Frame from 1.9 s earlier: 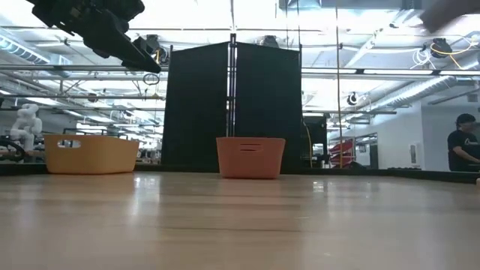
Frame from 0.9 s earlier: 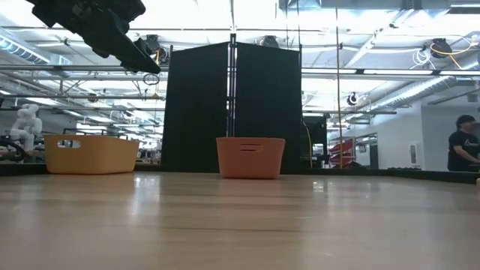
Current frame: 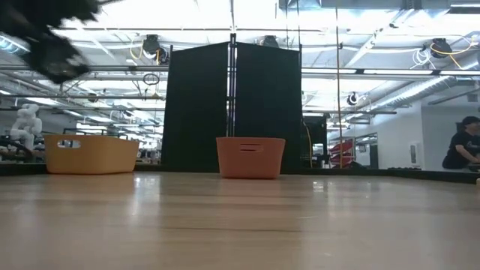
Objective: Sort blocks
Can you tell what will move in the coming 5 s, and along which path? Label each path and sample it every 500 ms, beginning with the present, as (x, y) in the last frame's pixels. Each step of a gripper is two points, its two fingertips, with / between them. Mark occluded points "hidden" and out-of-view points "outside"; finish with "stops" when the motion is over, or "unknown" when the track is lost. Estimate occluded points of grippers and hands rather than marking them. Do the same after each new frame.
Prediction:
robot's left gripper: (42, 71)/(0, 35) outside outside outside outside outside (39, 5)/(30, 3) outside outside outside outside
robot's right gripper: outside outside outside outside/(285, 11) outside/(283, 9) (253, 9)/(258, 22) outside outside outside outside outside

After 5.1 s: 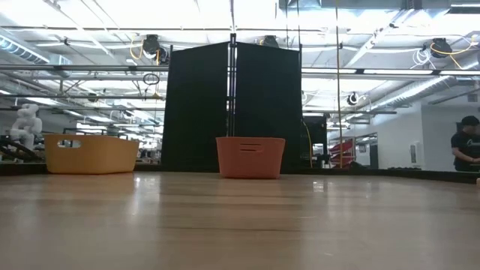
long wooden block: (478, 182) (478, 182) (478, 182) (478, 182) (478, 182) (478, 182) (478, 182) (477, 183) (451, 183) (434, 182) (434, 182)
robot's left gripper: outside (152, 36)/(146, 40) (174, 12)/(165, 3) outside (187, 44)/(186, 44) (186, 49)/(183, 49) stops
robot's right gripper: outside (446, 57)/(446, 58) outside outside (427, 87)/(443, 87) outside (478, 175)/outside outside (396, 166)/(411, 166) (427, 169)/(441, 169) (426, 185)/(438, 186)

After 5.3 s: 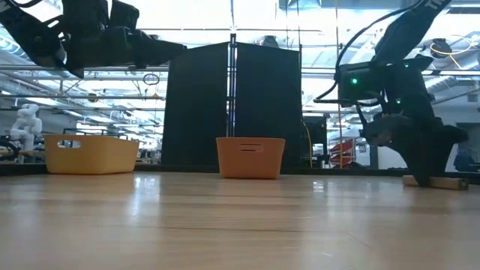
long wooden block: (434, 182) (434, 105) hidden hidden hidden hidden hidden hidden hidden hidden hidden
robot's left gripper: (186, 49)/(183, 48) (186, 47)/(182, 46) (185, 46)/(180, 44) (183, 33)/(177, 29) (182, 26)/(175, 22) (182, 25)/(175, 21) (185, 24)/(179, 12) (184, 41)/(180, 28) (156, 58)/(153, 47) (143, 82)/(141, 73) (134, 87)/(134, 79)
robot's right gripper: (425, 188)/(436, 189) (378, 110)/(384, 116) outside outside outside outside (378, 58)/(381, 70) (302, 68)/(301, 70) (290, 74)/(290, 74) (328, 96)/(328, 96) (349, 116)/(349, 116)

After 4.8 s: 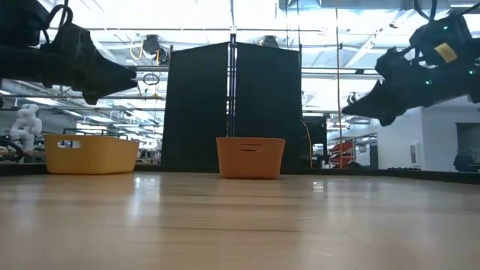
robot's right gripper: (339, 110)/(339, 110) (361, 135)/(361, 135) (360, 134)/(360, 134) (360, 134)/(360, 134) (362, 108)/(362, 108) (375, 92)/(375, 92) stops

